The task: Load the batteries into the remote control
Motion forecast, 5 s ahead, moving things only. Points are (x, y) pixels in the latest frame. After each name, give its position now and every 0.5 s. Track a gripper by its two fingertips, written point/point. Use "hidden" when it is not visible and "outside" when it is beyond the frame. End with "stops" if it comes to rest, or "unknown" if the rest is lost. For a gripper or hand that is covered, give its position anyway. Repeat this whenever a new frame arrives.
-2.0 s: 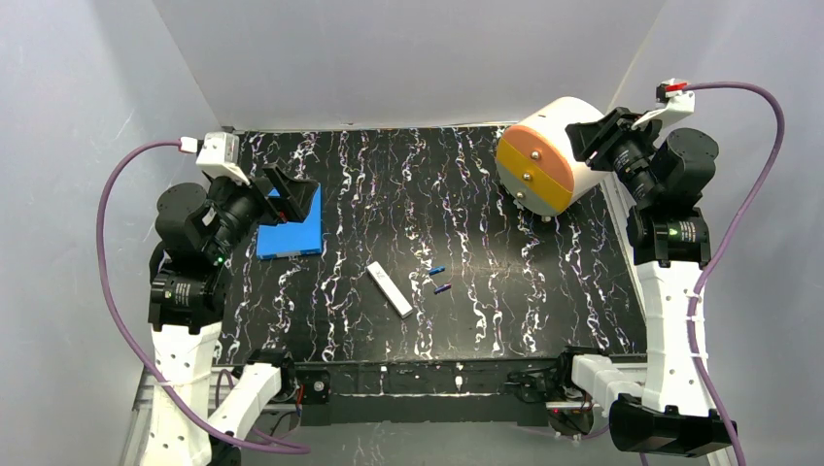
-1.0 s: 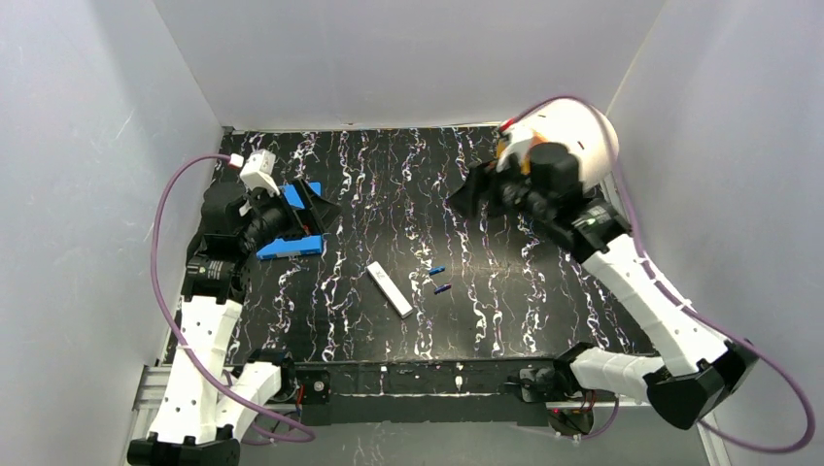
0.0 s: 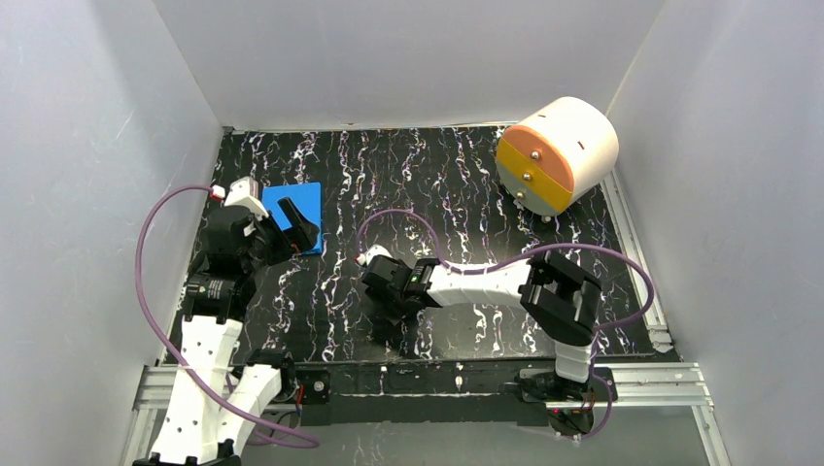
white remote control: hidden (388, 286) (400, 230) (392, 224) (380, 228) (371, 233) (370, 231) (372, 225) (373, 223) (375, 217) (379, 187)
white battery cover: hidden (388, 286) (400, 230) (392, 224) (380, 228) (373, 232) (371, 230) (373, 224) (374, 222) (376, 216) (380, 185)
robot's left gripper: (277, 239)/(316, 229) (285, 242)/(323, 234) (342, 208)/(364, 219) (367, 188)/(369, 206) (373, 213)/(370, 229) (373, 224)/(371, 235) (373, 225)/(371, 238) (374, 223)/(370, 241) (373, 219)/(372, 227) (373, 213)/(372, 222) (371, 173)/(373, 188)
robot's right gripper: (394, 313)/(411, 297) (396, 304)/(405, 297) (408, 249)/(415, 244) (409, 251)/(412, 244) (390, 253)/(391, 245) (392, 256)/(392, 249) (394, 255)/(395, 248) (397, 249)/(398, 241) (395, 248)/(396, 240) (396, 246)/(403, 226) (403, 192)/(404, 200)

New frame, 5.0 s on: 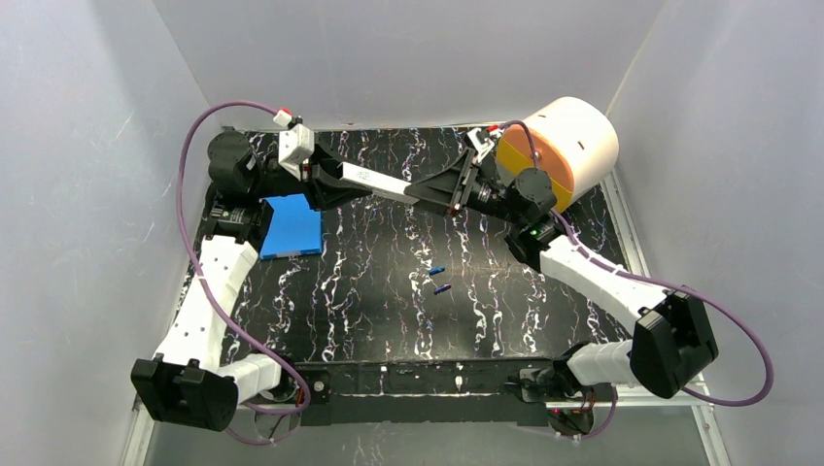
white remote control: (380, 184) (380, 167) (381, 174) (382, 179) (379, 175) (371, 171) (373, 183) (373, 187) (371, 184) (371, 183) (363, 199)
white battery cover: (380, 183) (380, 164) (381, 172) (382, 176) (379, 173) (373, 169) (374, 180) (375, 184) (372, 182) (372, 182) (399, 182)
robot's left gripper: (372, 171)/(373, 186) (375, 156)/(377, 170) (374, 163)/(375, 179) (375, 167)/(375, 182) (375, 167)/(375, 181) (362, 161)/(364, 175) (364, 172)/(365, 185) (364, 175)/(365, 188) (363, 173)/(365, 187) (362, 173)/(364, 187) (356, 186)/(359, 198)
robot's right gripper: (404, 187)/(403, 196) (394, 172)/(386, 180) (397, 167)/(389, 174) (398, 174)/(393, 180) (405, 176)/(399, 181) (421, 161)/(412, 174) (419, 181)/(423, 192) (414, 181)/(416, 191) (409, 186)/(410, 191) (411, 190)/(411, 190) (424, 184)/(424, 184)

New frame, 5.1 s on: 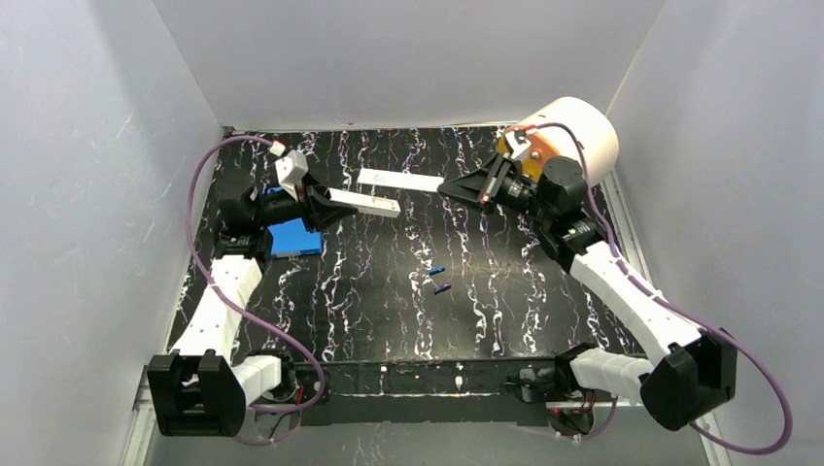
white remote control: (362, 202) (361, 216) (368, 222) (383, 232) (392, 243) (389, 244) (391, 234) (392, 216) (393, 201) (388, 199) (385, 209)
white battery cover: (403, 182) (462, 221) (473, 257) (471, 263) (471, 263) (471, 263) (471, 263) hidden hidden hidden hidden
robot's left gripper: (354, 194)/(358, 205) (353, 209)/(357, 219) (359, 213)/(362, 223) (379, 225)/(380, 237) (390, 236)/(387, 248) (391, 239)/(387, 251) (391, 218)/(391, 243) (380, 199)/(396, 198) (390, 195)/(396, 188) (393, 198)/(400, 191) (396, 200)/(401, 198)
robot's right gripper: (439, 186)/(439, 186) (479, 225)/(479, 225) (494, 262)/(503, 267) (450, 234)/(473, 235) (408, 249)/(421, 228) (391, 274)/(400, 255) (395, 265)/(400, 255) (400, 229)/(410, 221) (394, 226)/(405, 218) (391, 226)/(402, 218) (383, 233)/(415, 215)

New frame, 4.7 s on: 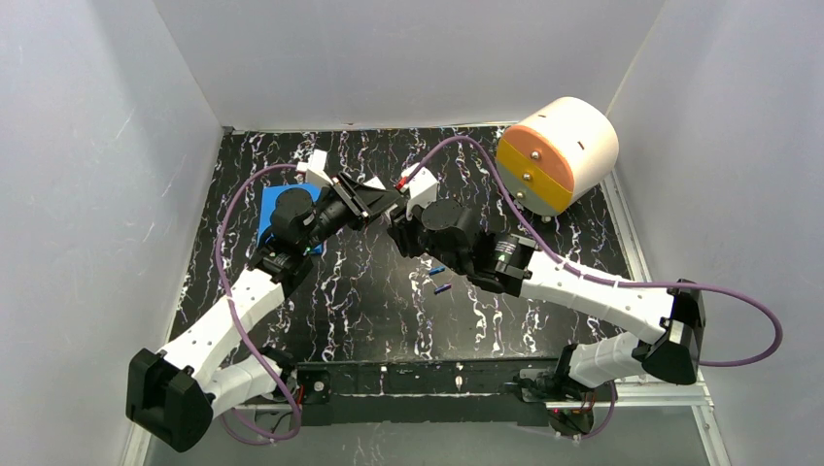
white remote control: (385, 201) (386, 214) (388, 231) (388, 245) (387, 257) (384, 255) (379, 257) (373, 253) stops
robot's left gripper: (396, 197)/(399, 195) (398, 195)/(404, 196) (391, 212)/(397, 216) (400, 232)/(402, 241) (397, 238)/(400, 246) (392, 234)/(396, 242) (388, 240)/(391, 248) (383, 236)/(387, 244) (376, 231)/(380, 239) stops
robot's right gripper: (389, 228)/(400, 221) (405, 230)/(435, 219) (441, 237)/(466, 242) (448, 255)/(463, 259) (449, 272)/(458, 277) (436, 264)/(448, 269) (434, 253)/(447, 252) (428, 264)/(438, 253) (432, 270)/(436, 258) (433, 271)/(437, 259) (436, 277)/(439, 267)

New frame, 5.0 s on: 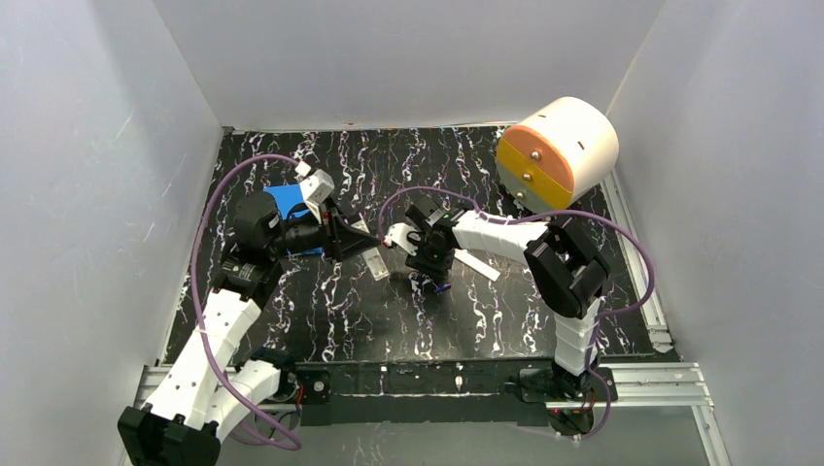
white remote control: (371, 250) (371, 250) (371, 250) (371, 250) (371, 250) (371, 250) (371, 250) (370, 249) (373, 244) (379, 232) (390, 210)
small blue battery: hidden hidden hidden hidden (439, 261) hidden hidden hidden (431, 223) (422, 218) (422, 200)
robot's left gripper: (377, 229)/(380, 237) (376, 228)/(380, 236) (376, 228)/(380, 236) (376, 228)/(380, 236) (376, 228)/(380, 236) (376, 229)/(379, 236) (376, 229)/(379, 236) (376, 228)/(379, 236) (377, 224)/(381, 230) (381, 211)/(385, 216) (394, 192)/(396, 194)
robot's right gripper: (436, 278)/(439, 267) (435, 269)/(435, 266) (434, 271)/(439, 261) (432, 267)/(437, 259) (429, 263)/(436, 251) (439, 266)/(446, 254) (439, 266)/(442, 260) (440, 262)/(441, 261) (437, 232)/(438, 231) (423, 220)/(424, 219) (420, 204)/(421, 203)

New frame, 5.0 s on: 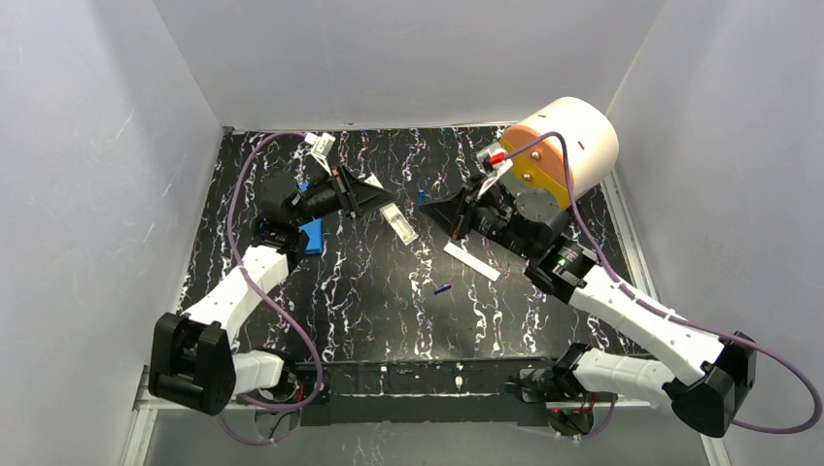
white remote control: (390, 210) (390, 201) (390, 200) (390, 200) (389, 199) (389, 197) (387, 192) (386, 187) stops
small blue battery: (422, 200) (404, 219) (403, 217) (400, 215) (400, 215) (400, 214) hidden hidden hidden (404, 197) hidden
robot's left gripper: (393, 192)/(396, 194) (396, 187)/(398, 187) (396, 187)/(398, 187) (397, 187)/(398, 187) (396, 186)/(397, 186) (395, 185)/(396, 184) (394, 183)/(396, 182) (386, 173)/(389, 170) stops
robot's right gripper: (420, 204)/(421, 203) (404, 225)/(406, 224) (404, 224)/(405, 222) (402, 219)/(403, 218) (399, 222)/(405, 217) (394, 226)/(410, 213) (419, 188)/(451, 184) (416, 184)/(431, 204) (397, 188)/(410, 210) (389, 184)/(402, 205) (390, 185)/(400, 202)

